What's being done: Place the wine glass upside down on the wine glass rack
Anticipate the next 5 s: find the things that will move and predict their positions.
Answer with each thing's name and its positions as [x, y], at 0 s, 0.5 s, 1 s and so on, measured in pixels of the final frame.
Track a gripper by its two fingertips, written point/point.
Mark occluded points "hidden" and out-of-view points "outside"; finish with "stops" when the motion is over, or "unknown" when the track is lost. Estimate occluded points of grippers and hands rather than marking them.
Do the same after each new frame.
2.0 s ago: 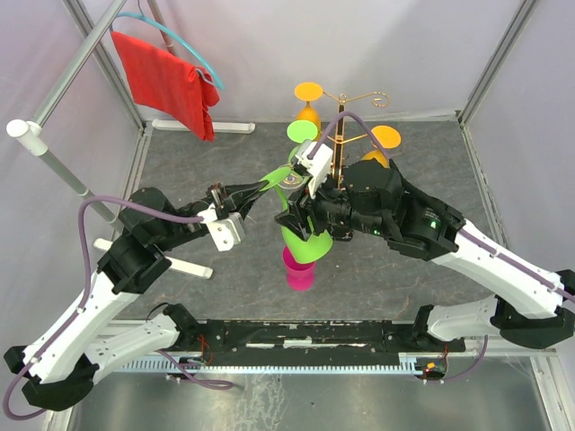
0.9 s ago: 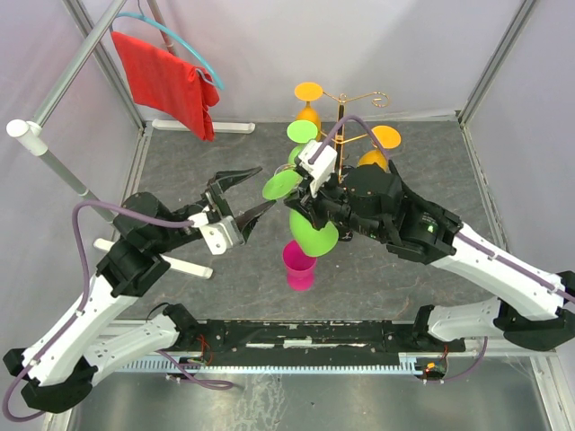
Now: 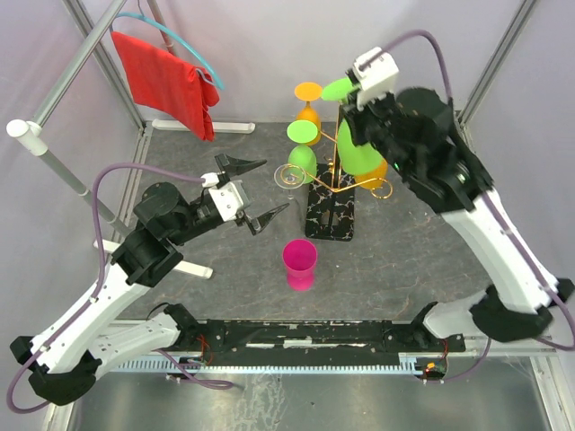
green wine glass: [354, 133] [418, 92] [424, 102] [406, 117] [382, 127] [372, 128] [366, 123] [371, 117] [377, 118] [377, 122] [374, 126]
robot's left gripper: [268, 162]/[288, 201] [265, 163]/[287, 198] [258, 176]/[282, 207] [263, 175]/[286, 205] stops
robot's right gripper: [347, 105]/[347, 105] [416, 50]/[416, 50] [433, 88]/[433, 88] [405, 103]/[405, 103] [380, 116]/[380, 116] [374, 115]/[374, 115] [367, 111]/[367, 111] [374, 103]/[374, 103] [380, 106]/[380, 106] [379, 111]/[379, 111] [372, 127]/[383, 120]

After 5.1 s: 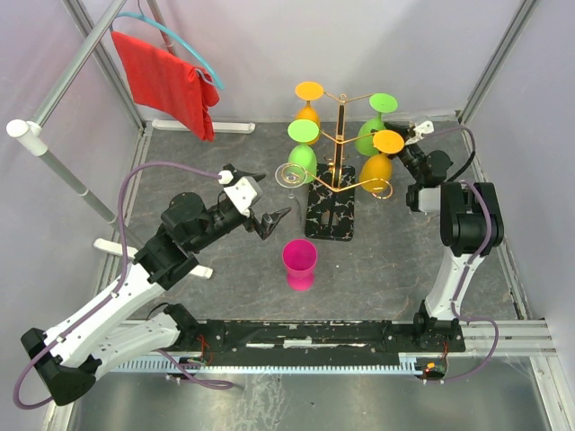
pink wine glass: [299, 264] [299, 264] [299, 264] [300, 264] [300, 264] [299, 262] [307, 250] [324, 217] [346, 191] [356, 175] [354, 171]
robot's left gripper: [267, 177]/[290, 207] [268, 177]/[290, 207] [261, 202]/[283, 228] [278, 231]/[298, 255] [277, 234]/[300, 254] [290, 245]/[290, 245] [295, 240]/[295, 240] [301, 200]/[301, 200] [324, 178]/[324, 178] [335, 157]/[335, 157] [317, 146]/[345, 167]
robot's right gripper: [374, 131]/[385, 124] [403, 144]/[417, 142] [437, 143]/[453, 145] [423, 188]/[438, 192] [424, 195]/[439, 198] [421, 196]/[433, 199] [414, 194]/[426, 196] [412, 178]/[423, 178] [403, 171]/[412, 171] [394, 172]/[401, 172] [391, 169]/[391, 169]

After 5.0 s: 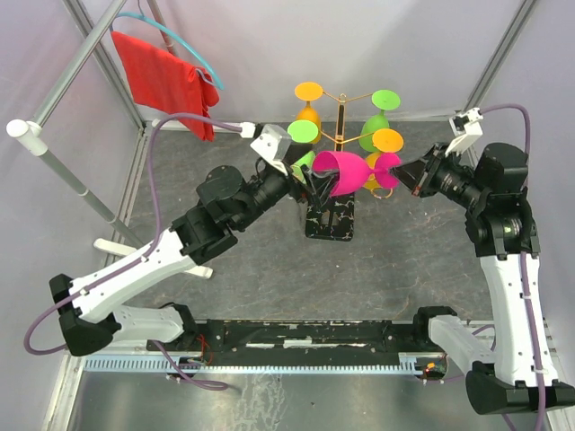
pink wine glass: [354, 172] [356, 147] [336, 182] [332, 190] [331, 195] [330, 200] [325, 203] [313, 189] [333, 209] [351, 219] [359, 215]
robot's left gripper: [315, 147]/[344, 169] [257, 162]/[290, 183] [332, 138]/[359, 168] [340, 160]/[364, 190] [345, 168]/[358, 184] [354, 175]/[356, 178] [339, 186]/[342, 188] [321, 166]/[324, 169] [343, 199]/[345, 202] [357, 206]/[359, 208] [362, 200]/[365, 202]
robot's right gripper: [392, 168]/[392, 168] [400, 133]/[400, 133] [371, 150]/[371, 150] [370, 151]/[370, 151] [368, 158]/[368, 158] [367, 163]/[367, 163] [365, 183]/[389, 143] [364, 122]/[400, 98] [432, 70]/[470, 70] [427, 94]/[464, 95] [432, 94]/[470, 94]

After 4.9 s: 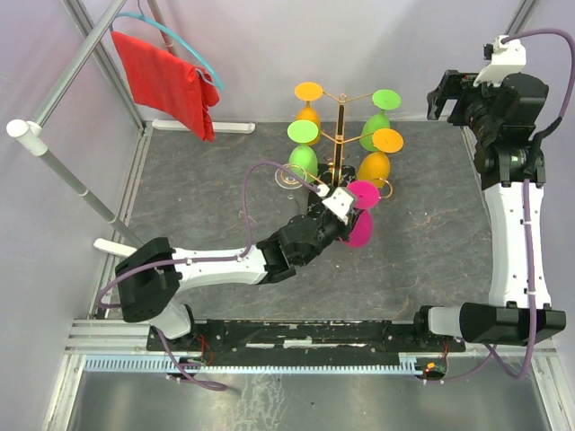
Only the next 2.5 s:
pink wine glass: [358, 215] [364, 207] [373, 203] [380, 209] [382, 206] [379, 204]
robot's left gripper: [362, 202]/[365, 204] [367, 195]/[370, 197] [379, 190]/[381, 192] [389, 198]/[391, 200] [368, 200]/[382, 217] [345, 201]/[369, 227]

